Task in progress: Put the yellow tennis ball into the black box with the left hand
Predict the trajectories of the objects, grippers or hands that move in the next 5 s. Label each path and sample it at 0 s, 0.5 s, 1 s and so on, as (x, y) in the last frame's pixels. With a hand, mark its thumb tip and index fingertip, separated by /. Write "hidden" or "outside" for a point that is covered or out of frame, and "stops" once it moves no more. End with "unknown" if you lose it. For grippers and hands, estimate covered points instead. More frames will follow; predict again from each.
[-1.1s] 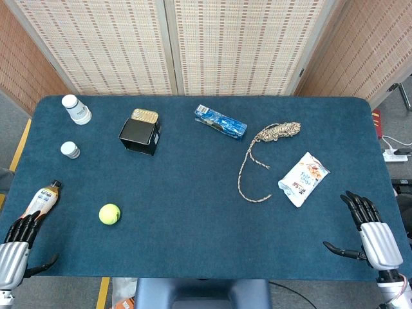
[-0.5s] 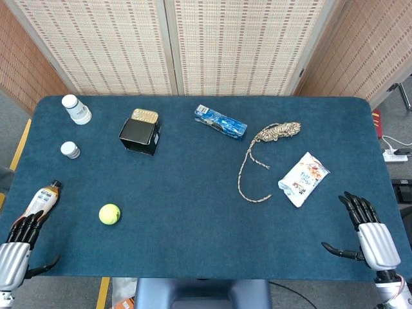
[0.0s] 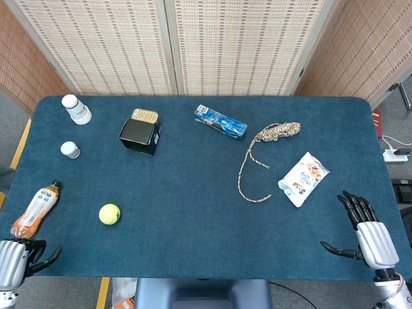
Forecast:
yellow tennis ball: (109, 214) (109, 214) (109, 214) (109, 214) (109, 214) (111, 212) (115, 201) (123, 187) (131, 174) (138, 166) (143, 154)
left robot hand: (61, 248)/(42, 248) (74, 256)/(66, 259) (101, 252)/(93, 254) (114, 242)/(107, 243) (120, 234)/(113, 235) (117, 229)/(109, 231) (122, 218)/(115, 220) (127, 201)/(120, 204) (135, 188)/(129, 190) (140, 178)/(134, 180) (145, 178)/(139, 171)
right robot hand: (321, 242)/(338, 196) (320, 244)/(337, 197) (320, 245)/(336, 198) (318, 246)/(334, 198) (317, 247)/(331, 200) (317, 248)/(330, 200) (320, 244)/(336, 197) (323, 243)/(339, 195) (320, 241)/(337, 194) stops

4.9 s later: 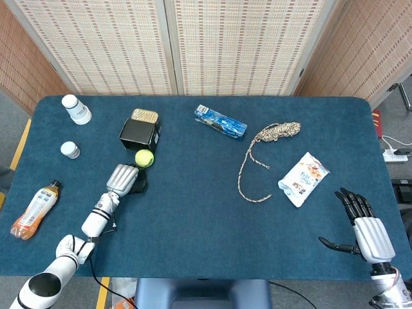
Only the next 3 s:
yellow tennis ball: (144, 158) (139, 141) stops
left robot hand: (145, 178)/(139, 177) (142, 176)/(140, 154) (140, 176)/(138, 153) (138, 176)/(136, 153) (115, 184)/(113, 160) (57, 215)/(53, 206) (31, 235)/(26, 232)
right robot hand: (319, 238)/(335, 192) (318, 238)/(334, 193) (318, 239)/(334, 193) (319, 239)/(335, 193) (320, 241)/(335, 194) (321, 250)/(335, 200) (319, 253)/(331, 203)

